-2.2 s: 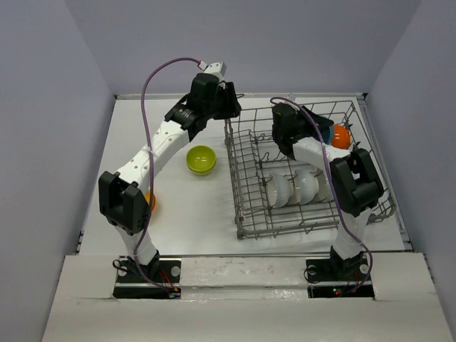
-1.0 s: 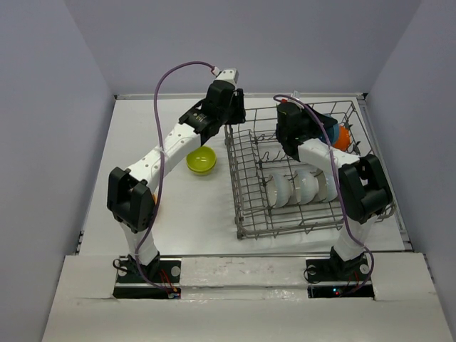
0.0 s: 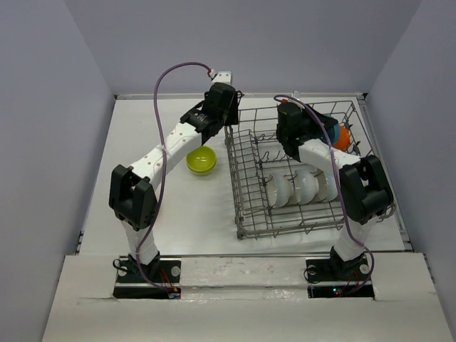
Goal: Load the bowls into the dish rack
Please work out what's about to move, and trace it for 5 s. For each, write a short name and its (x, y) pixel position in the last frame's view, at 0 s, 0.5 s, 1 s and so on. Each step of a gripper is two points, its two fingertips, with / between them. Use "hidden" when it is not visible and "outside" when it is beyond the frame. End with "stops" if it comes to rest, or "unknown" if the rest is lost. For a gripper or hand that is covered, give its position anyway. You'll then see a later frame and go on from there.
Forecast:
grey wire dish rack: (303, 170) (301, 173) (300, 176) (297, 172) (295, 163) (289, 155) (283, 149) stops
blue bowl: (328, 130) (327, 131) (326, 133) (325, 129) (323, 124) (323, 115) (317, 104) (297, 86) hidden (300, 100) (301, 101)
red-orange bowl: (341, 138) (341, 142) (341, 147) (339, 144) (332, 131) (321, 121) (312, 114) stops
white bowl: (279, 190) (275, 193) (271, 196) (268, 192) (273, 185) (271, 178) (269, 173) stops
white bowl: (304, 187) (301, 191) (297, 195) (295, 191) (299, 180) (295, 171) (293, 164) stops
white bowl: (327, 185) (325, 190) (323, 195) (320, 191) (320, 177) (316, 166) (313, 157) stops
white bowl: hidden hidden (346, 195) (343, 192) hidden hidden hidden (331, 148) stops
robot's left gripper: (220, 115)/(234, 115) (229, 115)/(229, 115) (229, 117)/(229, 117) (229, 112)/(229, 112) (224, 112)/(224, 112) (214, 111)/(214, 111) (211, 110)/(211, 110) (205, 109)/(211, 103) (202, 102)/(215, 89) stops
robot's right gripper: (338, 121)/(338, 121) (338, 122)/(338, 122) (336, 123)/(336, 122) (335, 120)/(335, 119) (334, 117)/(334, 117) (330, 117)/(331, 117) (331, 90)/(331, 90) (306, 76)/(306, 76) (299, 86)/(299, 85) (309, 92)/(310, 92) (310, 90)/(310, 90)

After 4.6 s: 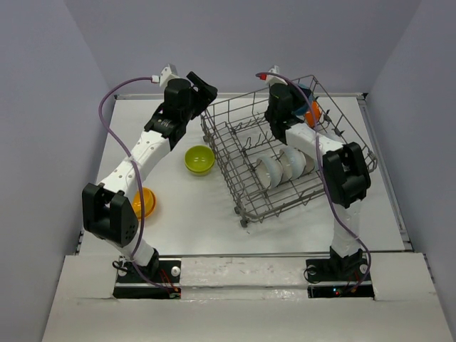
blue bowl: (300, 100) (301, 101) (300, 103) (296, 107) (295, 107) (294, 107) (294, 107) (292, 109) (290, 111) hidden (287, 110)
robot's right gripper: (310, 90)/(310, 90) (309, 91)/(309, 90) (307, 93)/(307, 93) (305, 97)/(305, 97) (304, 97)/(304, 97) (304, 97)/(304, 97) (304, 98)/(304, 98) (302, 102)/(304, 100) (299, 106)/(304, 101) (299, 100)/(311, 93) (298, 87)/(319, 80)

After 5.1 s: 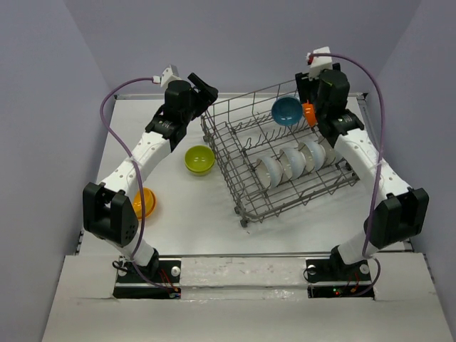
blue bowl: (287, 110) (287, 110) (288, 109) (288, 109) (288, 109) (288, 109) (287, 110) (286, 112) (284, 111) (282, 106) (276, 96)
robot's right gripper: (306, 85)/(328, 79) (300, 105)/(317, 101) (295, 106)/(309, 102) (294, 110)/(307, 108) (295, 105)/(308, 102) (293, 104)/(305, 102) (287, 103)/(298, 100) (293, 103)/(296, 102) (289, 104)/(296, 102) (292, 103)/(292, 103) (296, 87)/(296, 87)

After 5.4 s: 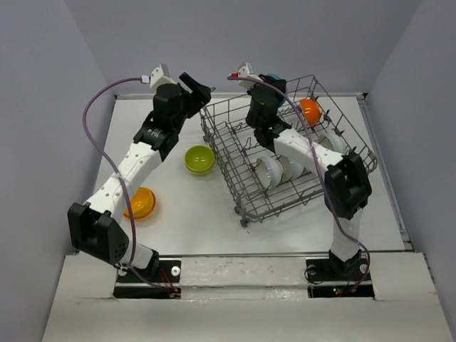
blue bowl: (271, 88) (298, 95) (302, 104) (298, 106) (297, 107) (296, 107) (295, 107) (294, 108) (292, 110) (286, 117) (286, 119)
robot's right gripper: (286, 80)/(286, 79) (311, 84)/(311, 84) (308, 93)/(308, 93) (306, 96)/(306, 96) (305, 96)/(305, 96) (304, 96)/(304, 96) (303, 98)/(303, 97) (300, 101)/(303, 98) (293, 103)/(296, 100) (282, 109)/(286, 106) (275, 116)/(284, 108)

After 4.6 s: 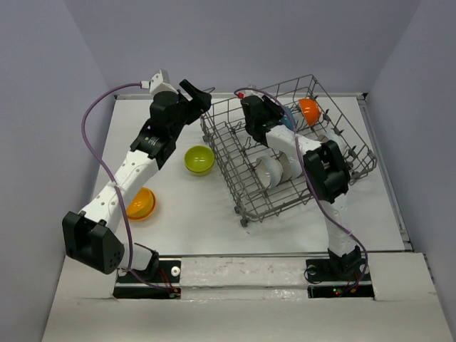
robot's left gripper: (194, 106)/(210, 95) (194, 106)/(210, 95) (192, 107)/(209, 96) (171, 111)/(191, 99) (151, 157)/(174, 148) (146, 178)/(170, 170) (146, 182)/(170, 174) (146, 187)/(169, 178) (146, 195)/(168, 185) (140, 196)/(162, 185) (142, 199)/(162, 187)
robot's right gripper: (280, 112)/(284, 108) (273, 117)/(284, 108) (270, 99)/(288, 90) (306, 79)/(333, 79) (287, 112)/(308, 113) (287, 109)/(308, 111) (284, 111)/(306, 112) (282, 110)/(304, 112) (279, 114)/(301, 115) (276, 118)/(297, 118) (275, 119)/(295, 119)

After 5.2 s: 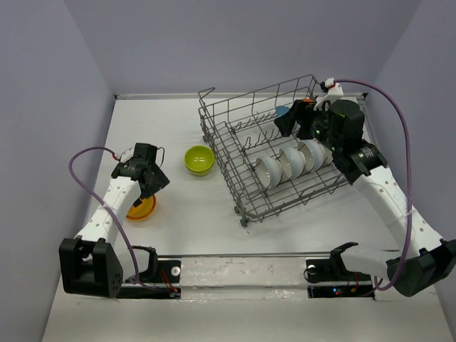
small yellow-orange bowl: (140, 202) (141, 203) (142, 204) (142, 202) (143, 189) (144, 173) (144, 165) (145, 165) (146, 165) (146, 165) hidden
robot's left gripper: (142, 200)/(161, 187) (146, 200)/(162, 188) (153, 196)/(158, 193) (155, 192)/(155, 192) (150, 164)/(150, 164) (154, 153)/(154, 153) (155, 156)/(155, 156) (152, 156)/(160, 151) (147, 149)/(159, 140) (149, 184)/(160, 177) (156, 199)/(166, 193)

